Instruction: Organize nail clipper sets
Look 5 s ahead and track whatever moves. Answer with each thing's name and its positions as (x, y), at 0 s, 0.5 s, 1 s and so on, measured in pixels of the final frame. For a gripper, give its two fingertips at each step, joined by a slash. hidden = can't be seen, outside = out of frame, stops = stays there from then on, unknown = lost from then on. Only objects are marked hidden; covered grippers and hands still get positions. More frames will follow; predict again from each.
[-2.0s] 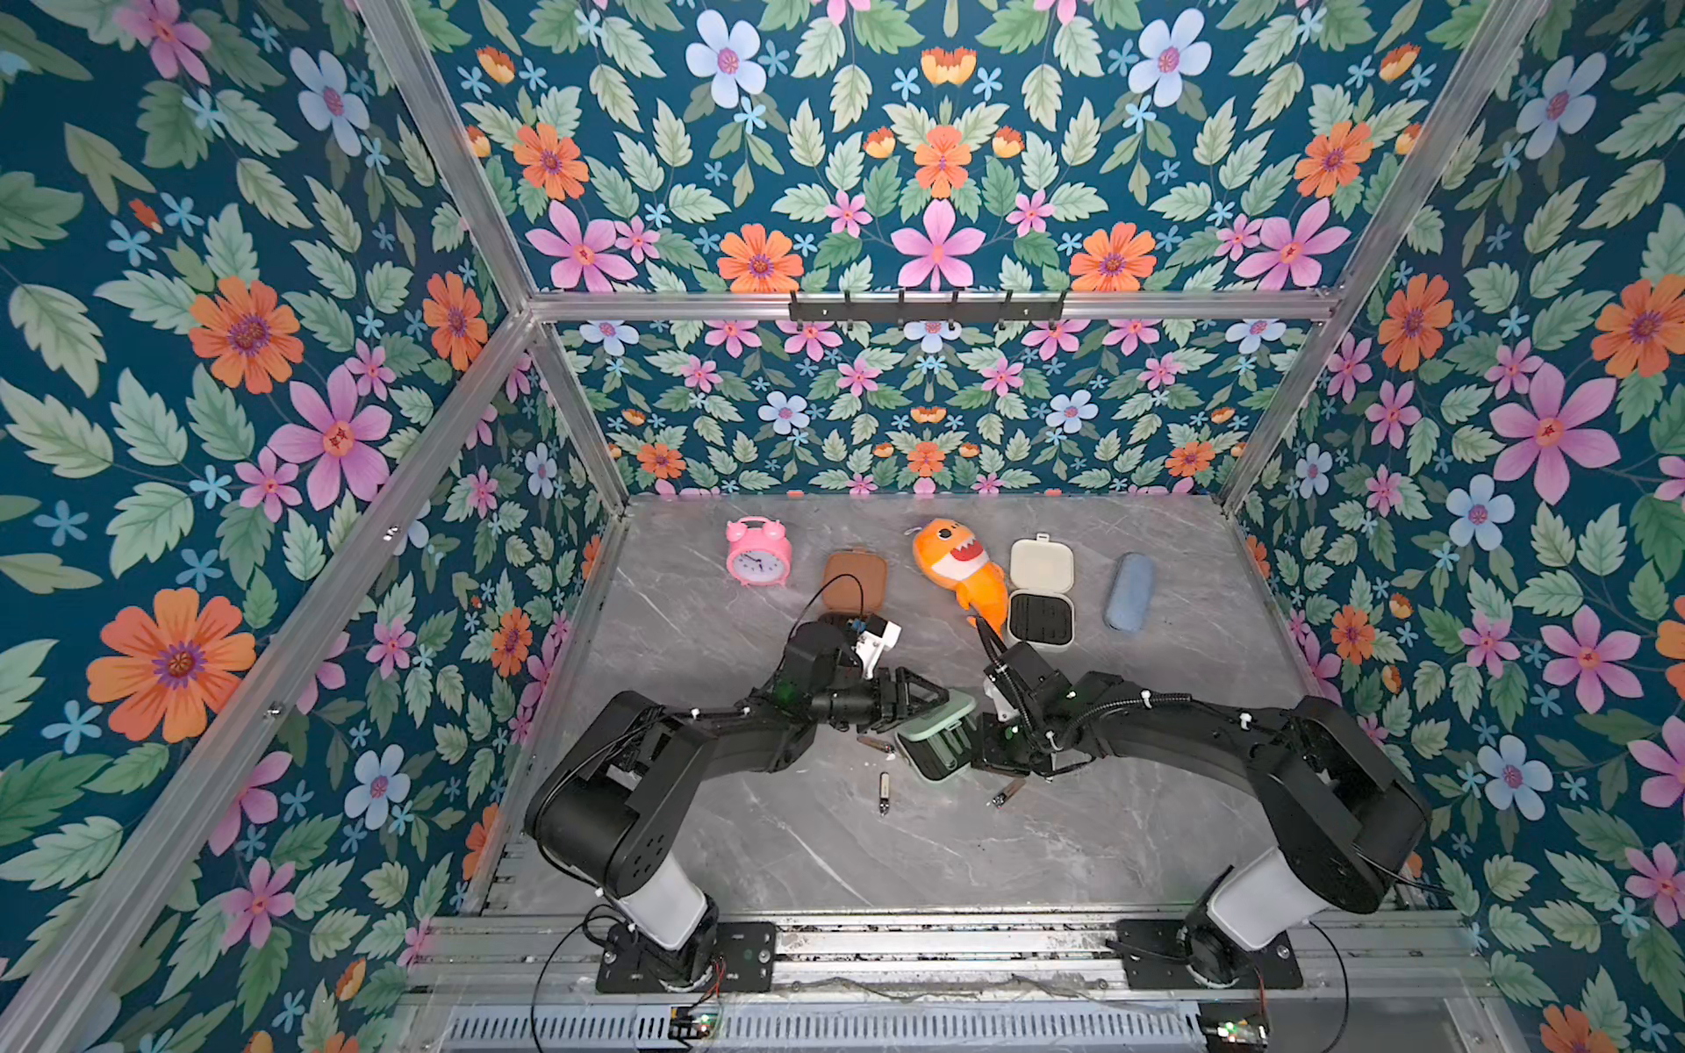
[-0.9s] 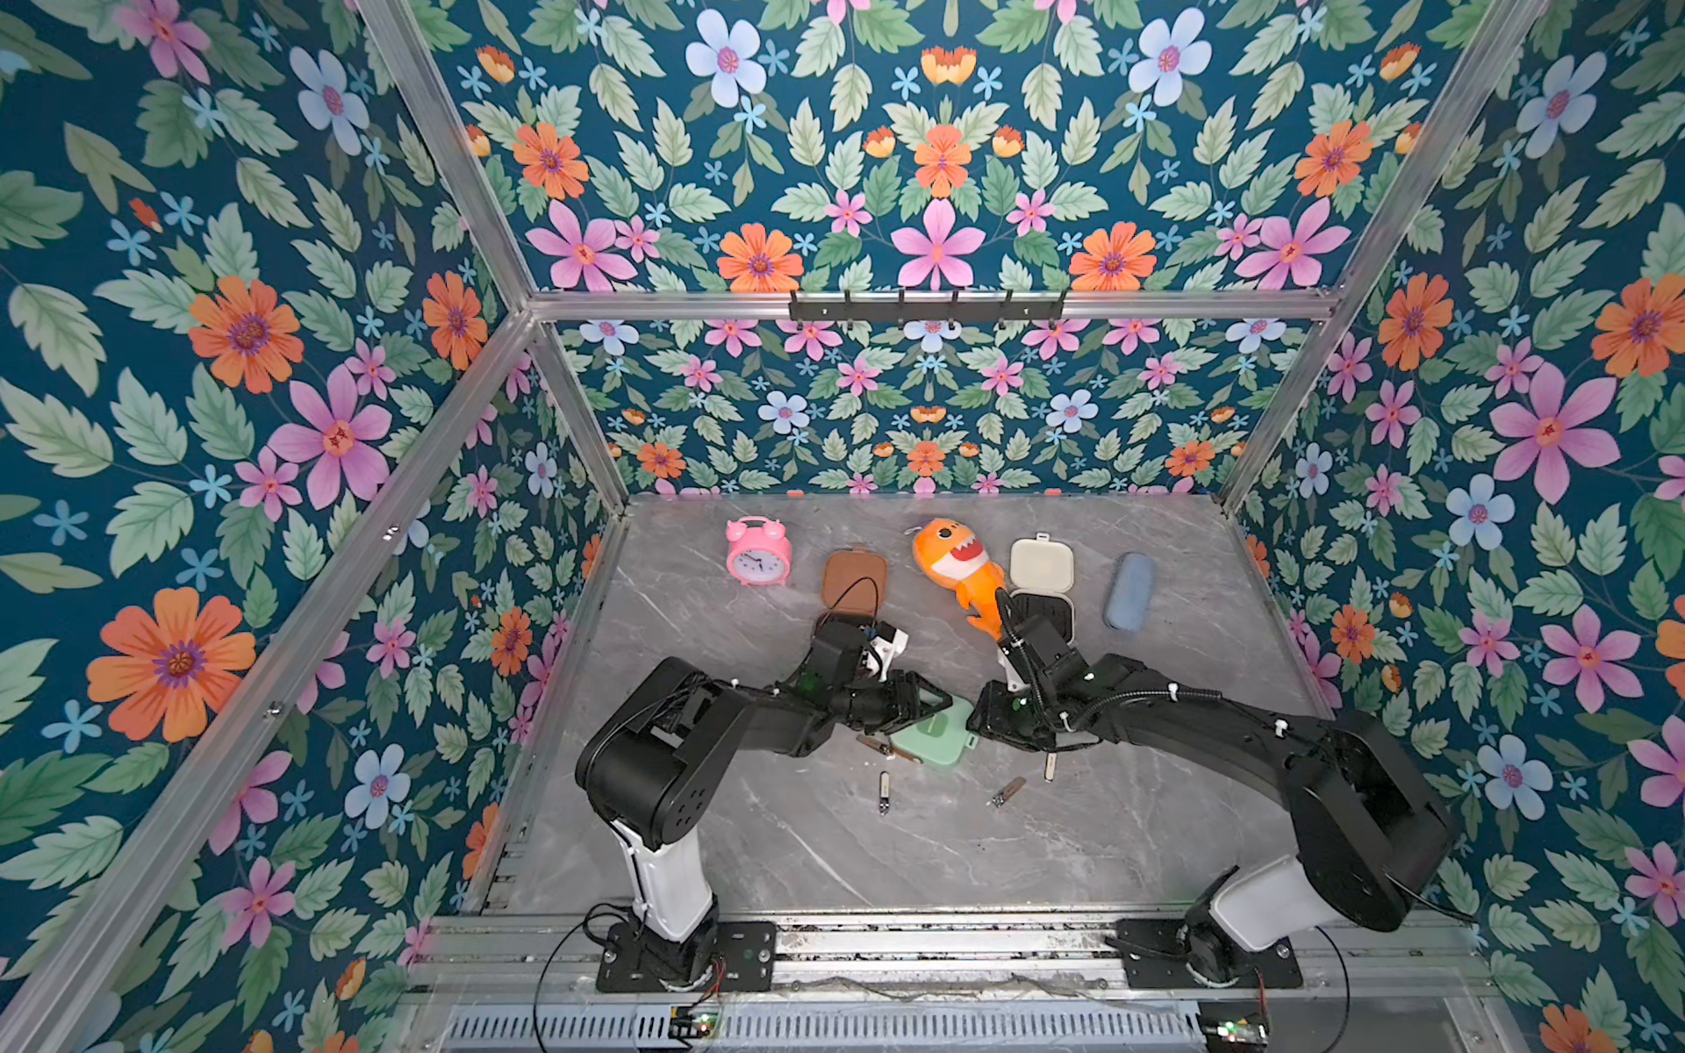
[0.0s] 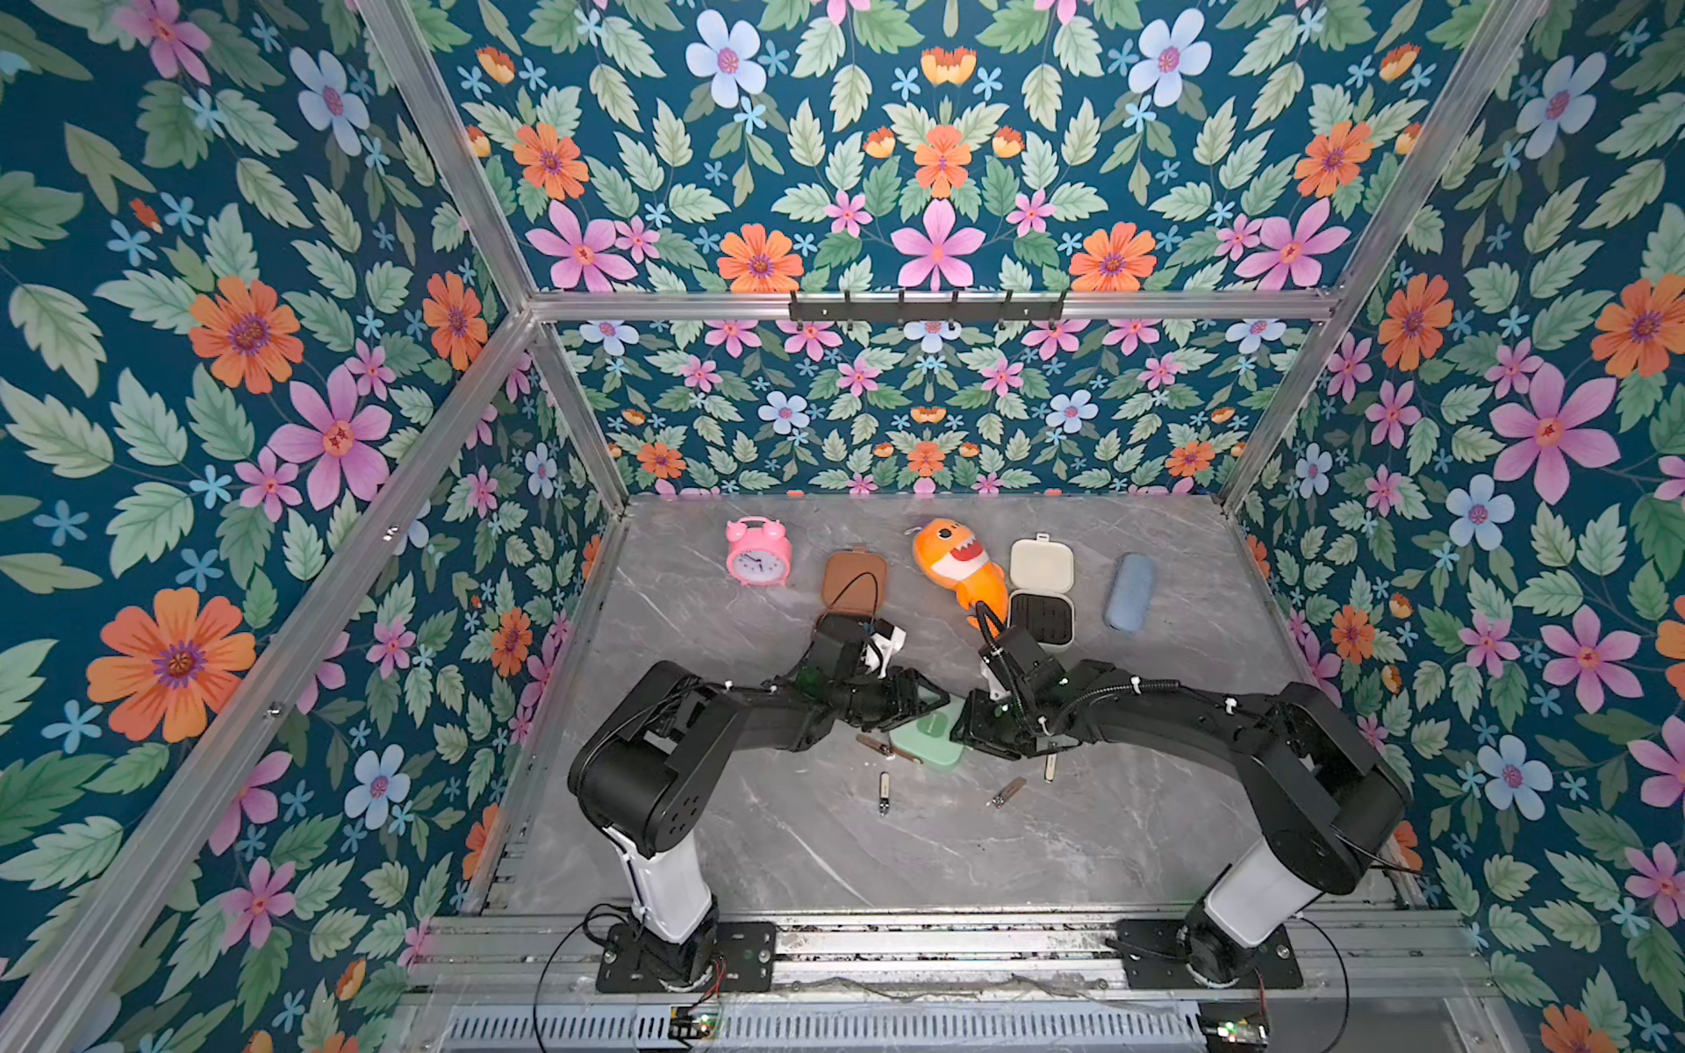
mint green case: (929, 729) (929, 727) (932, 725) (938, 724) (942, 722) (937, 702) (929, 661) (920, 620) (918, 597) stops
brown hinged case: (850, 611) (850, 611) (850, 611) (850, 611) (850, 611) (850, 611) (848, 612) (846, 613) (853, 627) (873, 658) (890, 669)
robot's left gripper: (927, 706)/(946, 697) (892, 694)/(918, 689) (901, 705)/(923, 703) (918, 700)/(940, 698) (881, 643)/(911, 637) (799, 655)/(829, 644) (789, 645)/(816, 635) (804, 624)/(829, 617) (807, 662)/(817, 658) (851, 704)/(863, 698) (817, 689)/(853, 672)
robot's right gripper: (951, 736)/(973, 744) (947, 737)/(971, 745) (942, 733)/(967, 741) (943, 736)/(970, 746) (945, 742)/(993, 743) (931, 737)/(987, 730) (915, 655)/(959, 651) (901, 635)/(945, 631) (903, 664)/(943, 660) (913, 696)/(951, 691) (921, 692)/(962, 686)

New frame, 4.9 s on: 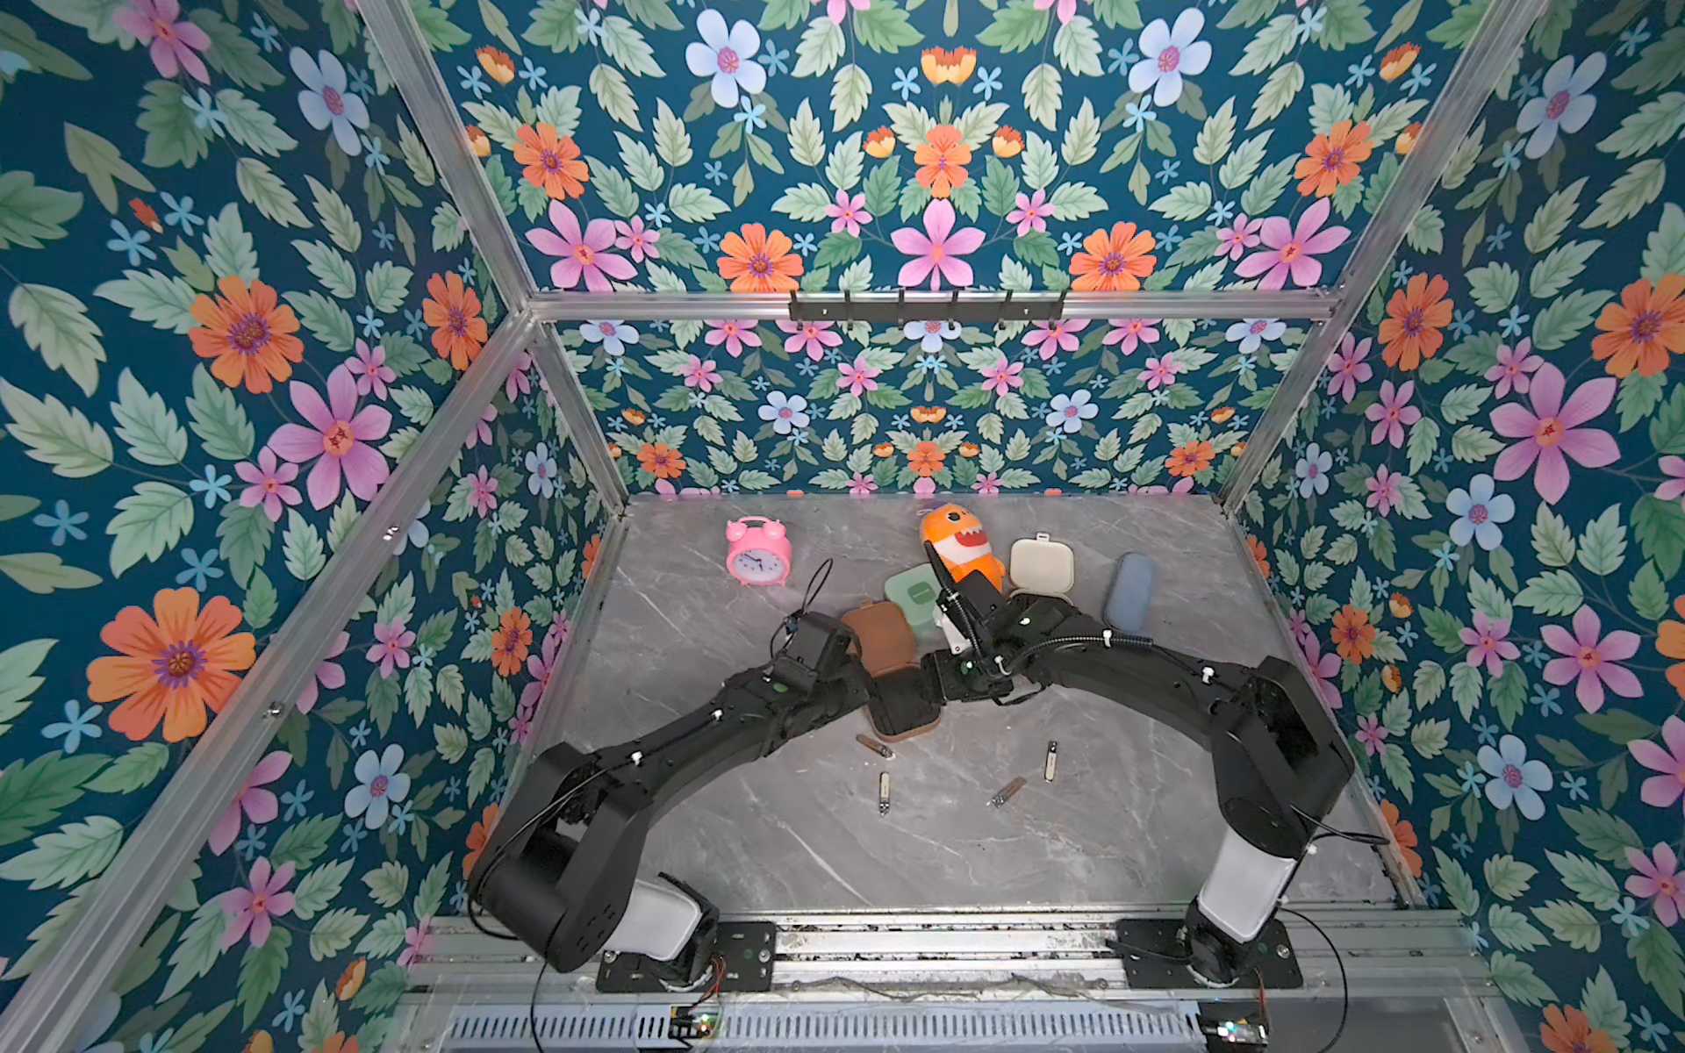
large brown nail clipper: hidden hidden (719, 734) (737, 747) (767, 767) (781, 767) (793, 757) (871, 761) (936, 792) (946, 789) (961, 784)
robot's left gripper: (838, 696)/(869, 681) (707, 691)/(747, 667) (704, 722)/(743, 697) (722, 740)/(760, 714) (766, 754)/(801, 738) (777, 765)/(789, 762) (782, 762)/(793, 759) (884, 742)/(896, 742) (936, 776)/(947, 776) (936, 800)/(970, 801) (970, 781)/(1004, 779)
robot's right gripper: (921, 693)/(961, 687) (904, 706)/(948, 698) (906, 718)/(950, 709) (903, 717)/(947, 709) (905, 723)/(948, 715) (903, 716)/(946, 709) (918, 713)/(961, 706) (992, 698)/(1036, 704) (1009, 706)/(1054, 713) stops

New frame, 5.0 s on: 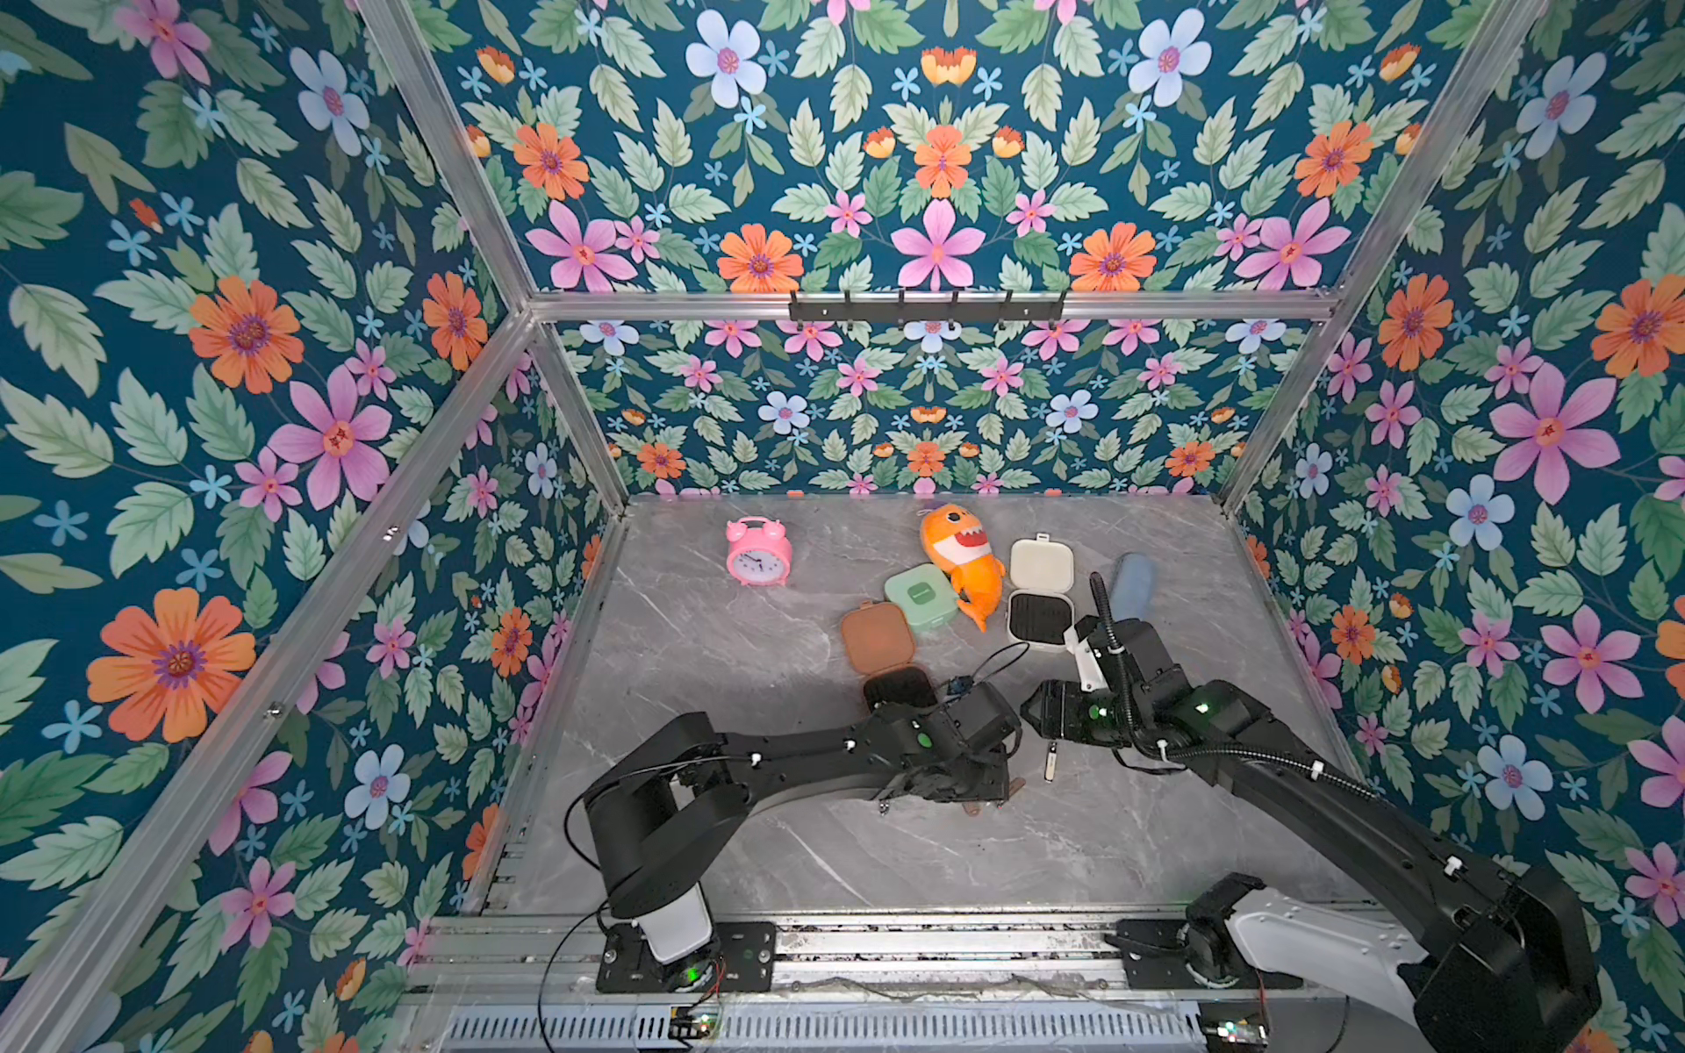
brown hinged case: (890, 671) (890, 671) (885, 671) (887, 672) (889, 673) (890, 675) (892, 678) (899, 690) (909, 706) (911, 708) (917, 717)
large brown nail clipper: (961, 784) (961, 784) (961, 784) (939, 747) (916, 710) (902, 691) (899, 699) (906, 714) (917, 730) (919, 734) (928, 744)
robot's left gripper: (970, 781)/(1004, 779) (834, 701)/(866, 689) (805, 699)/(833, 686) (808, 700)/(834, 687) (814, 696)/(838, 684) (817, 700)/(840, 688) (818, 702)/(840, 689) (818, 698)/(840, 686) (866, 651)/(885, 641) (880, 660)/(894, 651) (880, 671)/(891, 663)
robot's right gripper: (1021, 711)/(1061, 717) (964, 740)/(1009, 735) (942, 775)/(975, 766) (952, 778)/(960, 776) (910, 700)/(920, 697) (890, 678)/(899, 676) (887, 686)/(896, 683) (899, 712)/(908, 709) (911, 724)/(919, 721) (912, 727)/(920, 724) (918, 735)/(927, 732)

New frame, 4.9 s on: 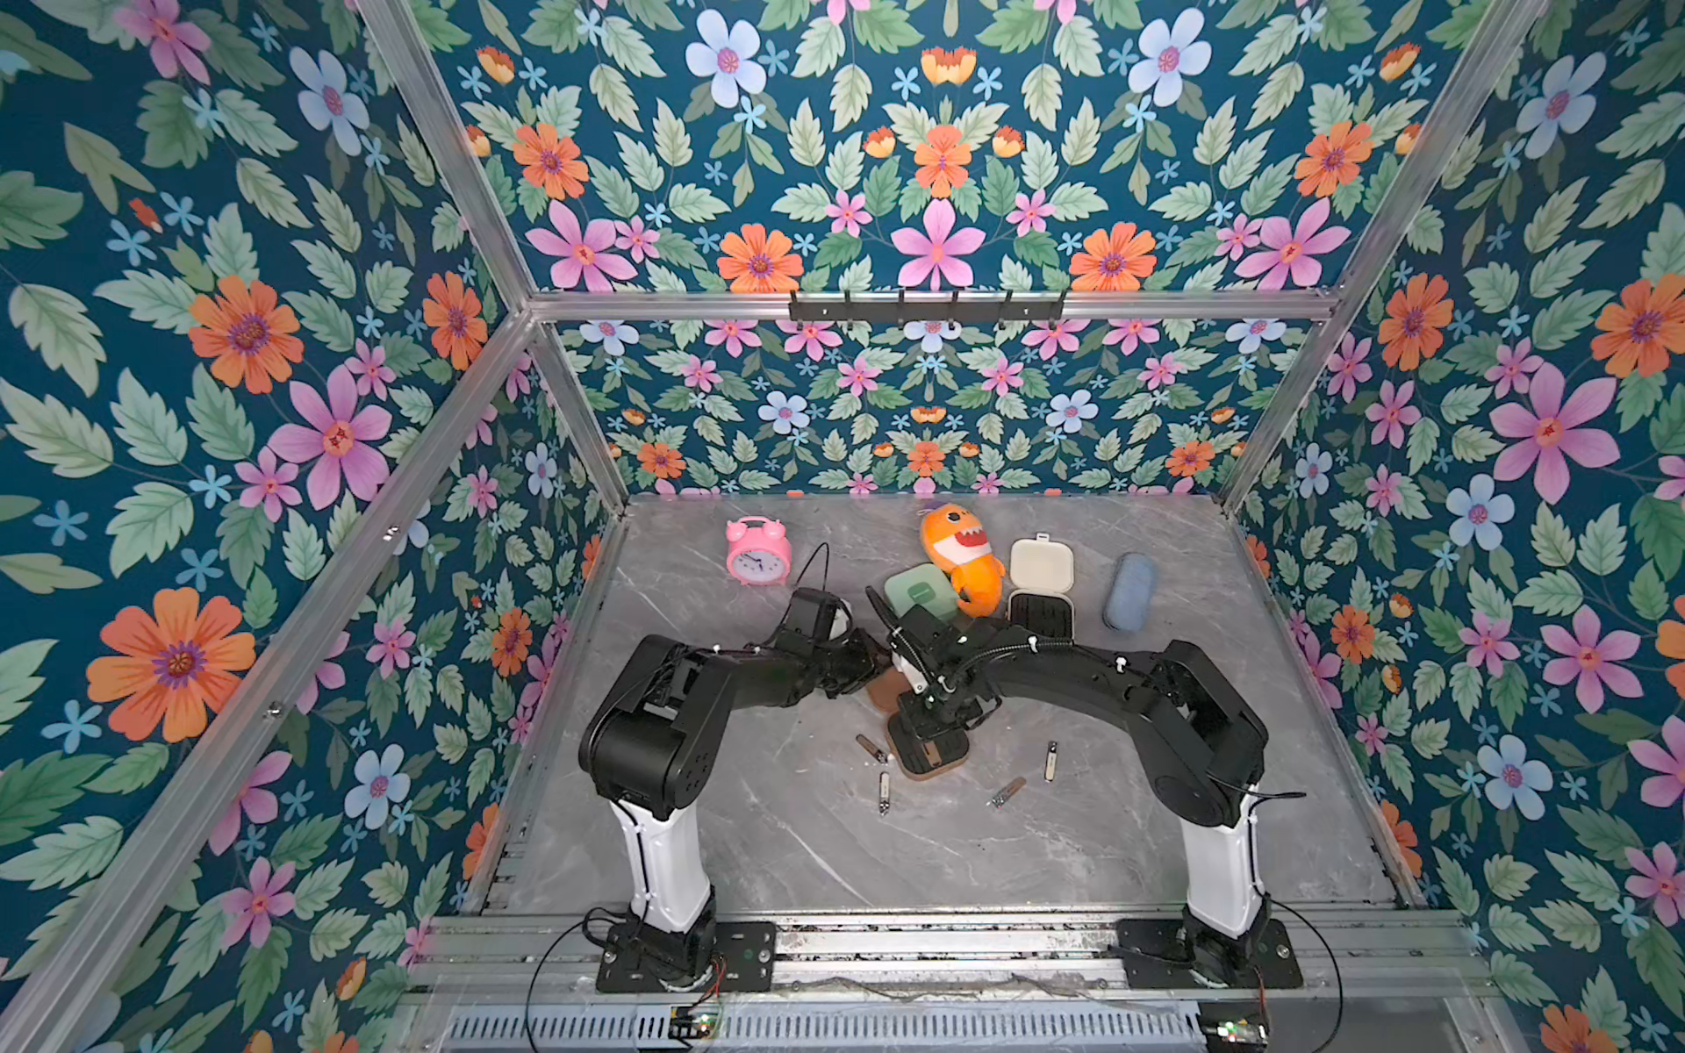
robot's left gripper: (880, 671)/(892, 663) (881, 673)/(892, 665) (880, 672)/(891, 664) (880, 672)/(891, 664) (878, 671)/(890, 663) (869, 629)/(889, 619) (768, 683)/(788, 665) (749, 692)/(770, 672) stops
robot's right gripper: (917, 735)/(926, 731) (925, 747)/(934, 744) (912, 745)/(936, 737) (925, 734)/(936, 730) (928, 748)/(932, 746) (915, 736)/(930, 732) (847, 736)/(880, 721) (840, 743)/(875, 727) (834, 776)/(867, 759) (832, 807)/(865, 788) (845, 817)/(881, 798)

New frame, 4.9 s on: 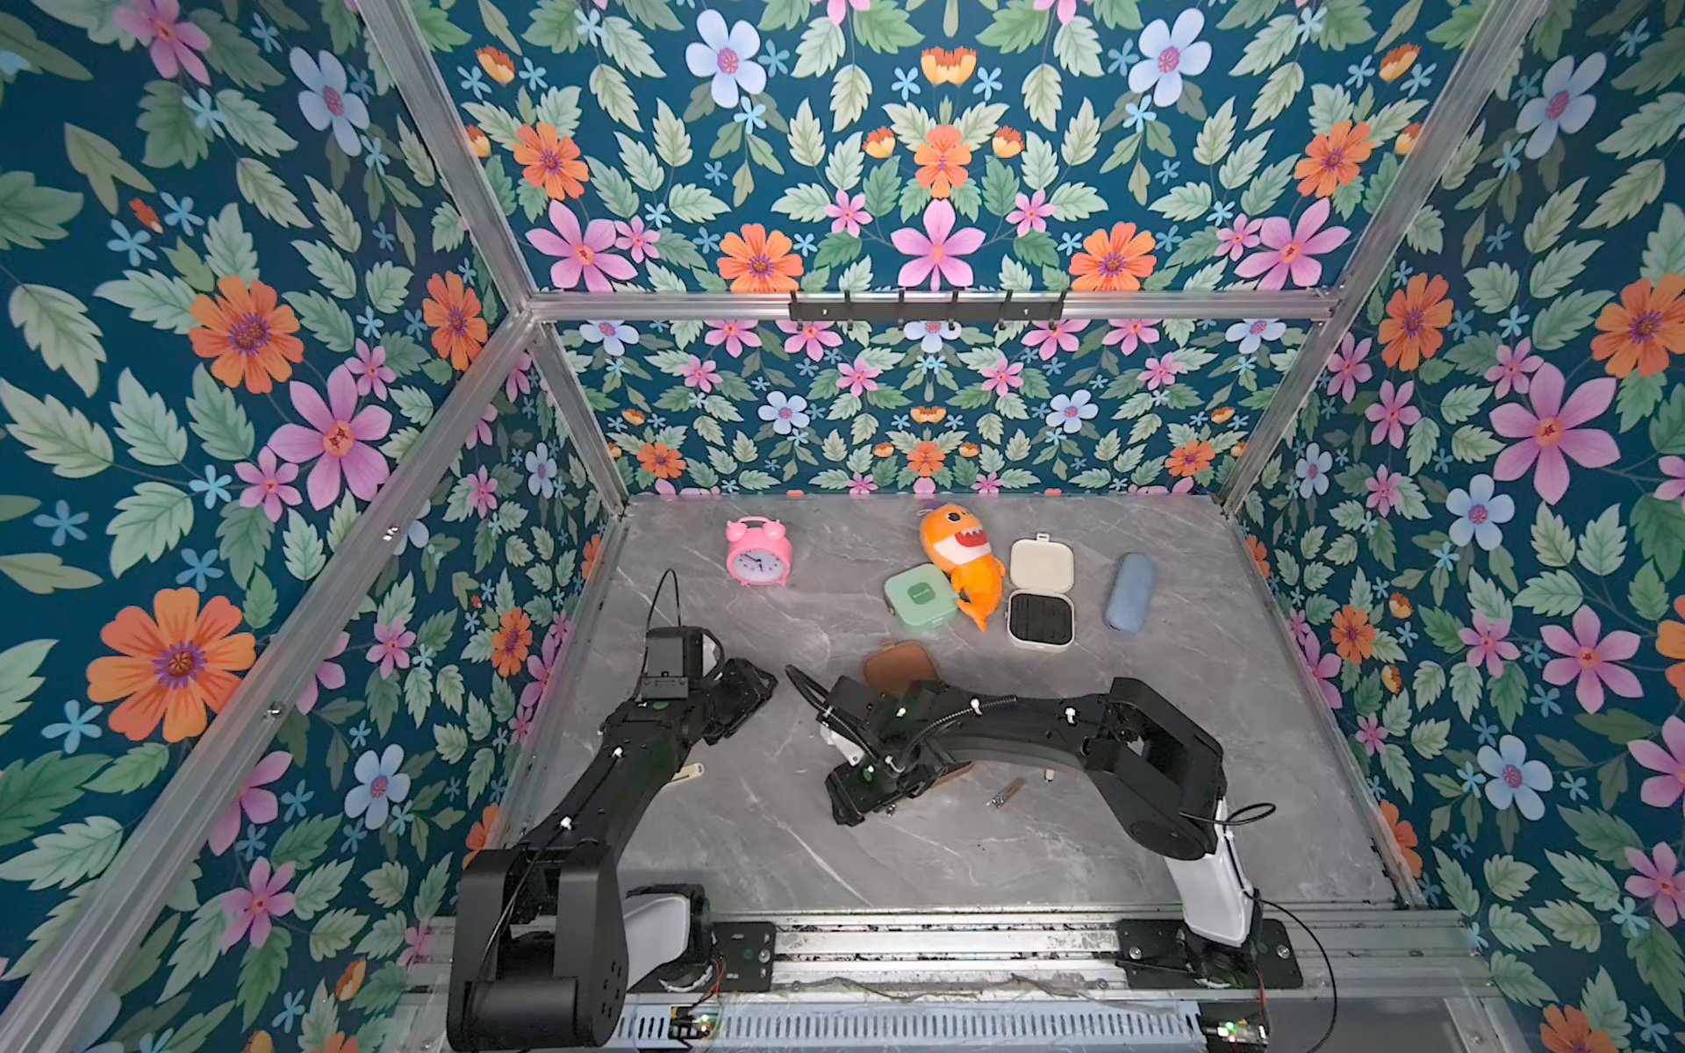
robot's left gripper: (755, 699)/(774, 680) (760, 712)/(779, 694) (763, 718)/(781, 700) (765, 717)/(782, 699) (787, 684)/(805, 668) (887, 650)/(906, 638) (901, 667)/(919, 657) stops
robot's right gripper: (839, 818)/(874, 799) (850, 782)/(881, 769) (862, 770)/(886, 760) (873, 769)/(884, 765) (873, 752)/(880, 749) (941, 727)/(947, 725) (933, 718)/(939, 716) (937, 727)/(943, 725) (938, 737)/(946, 734) (934, 725)/(952, 718) (943, 737)/(950, 734)

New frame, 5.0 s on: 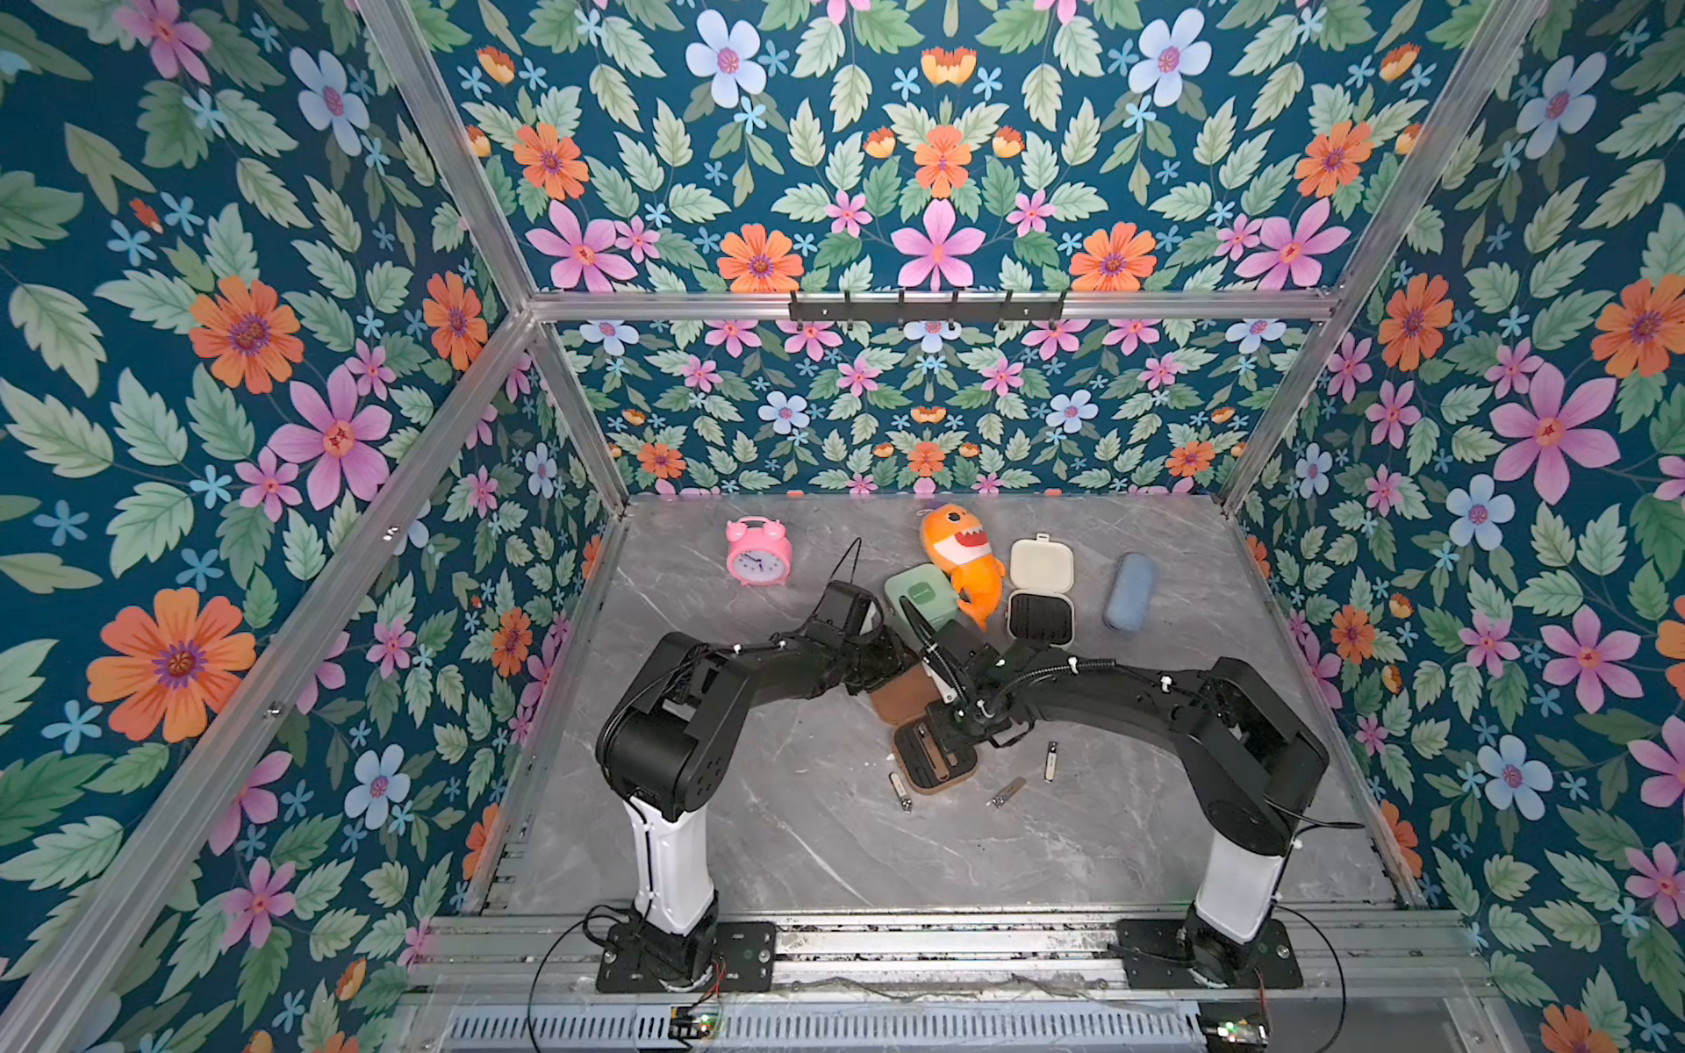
small brown slanted clipper: (1008, 790) (1008, 790) (1008, 790) hidden hidden (1027, 753) (1027, 753) (1025, 751) (1021, 749) (995, 741) (949, 733)
robot's left gripper: (899, 669)/(915, 659) (897, 665)/(914, 655) (886, 635)/(908, 622) (869, 654)/(891, 641) (867, 663)/(888, 650) (867, 667)/(888, 654) (867, 672)/(888, 658) stops
robot's right gripper: (943, 737)/(950, 734) (944, 729)/(959, 724) (1005, 802)/(1025, 797) (1002, 830)/(1011, 828) (999, 780)/(1007, 779) (1000, 746)/(1009, 746) (998, 716)/(1019, 716) (1010, 744)/(1031, 743) (1015, 744)/(1027, 744) (984, 718)/(991, 717) (950, 713)/(956, 712)

